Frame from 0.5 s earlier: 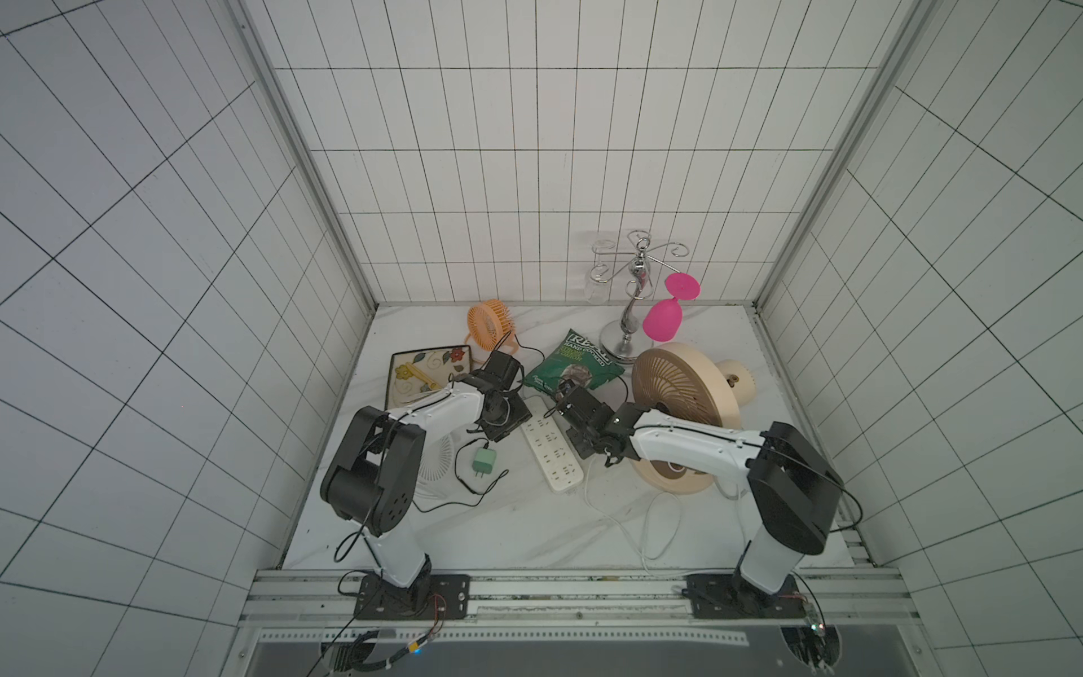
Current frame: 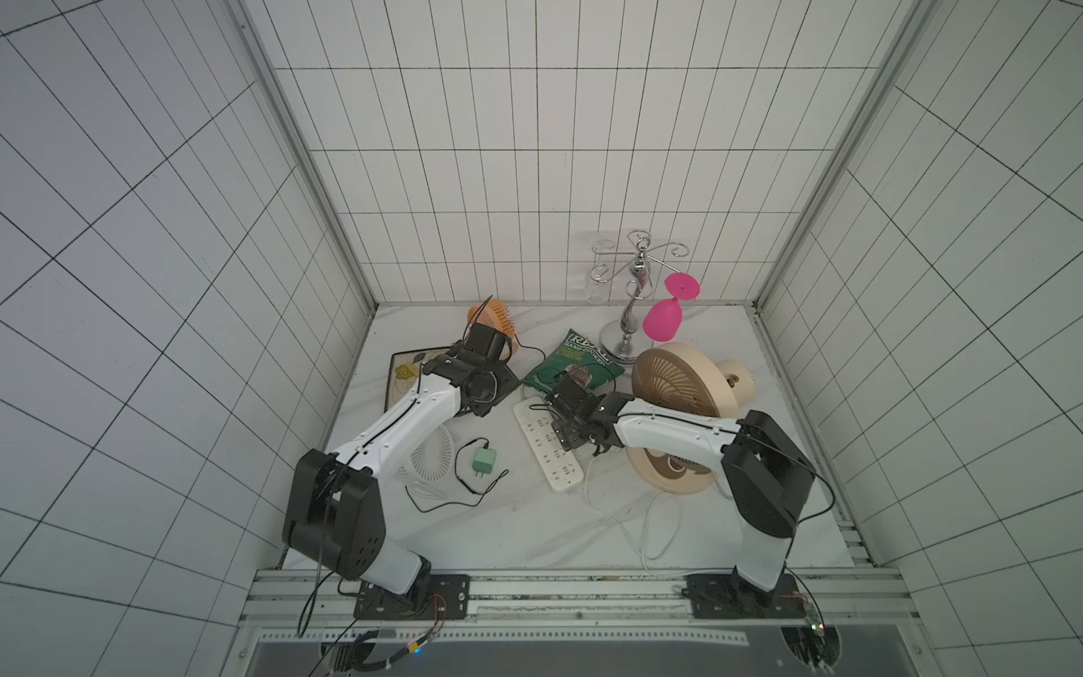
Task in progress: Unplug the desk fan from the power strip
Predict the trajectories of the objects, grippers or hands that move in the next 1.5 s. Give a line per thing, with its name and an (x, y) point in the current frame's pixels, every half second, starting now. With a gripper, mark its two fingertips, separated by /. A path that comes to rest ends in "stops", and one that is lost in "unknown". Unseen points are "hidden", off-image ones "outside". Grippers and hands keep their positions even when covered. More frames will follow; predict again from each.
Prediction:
robot's left gripper: (492, 399)/(512, 382) (468, 368)/(490, 348) (406, 362)/(434, 330) (358, 404)/(393, 374)
robot's right gripper: (565, 429)/(598, 411) (591, 333)/(636, 322) (807, 321)/(857, 350) (767, 426)/(809, 452)

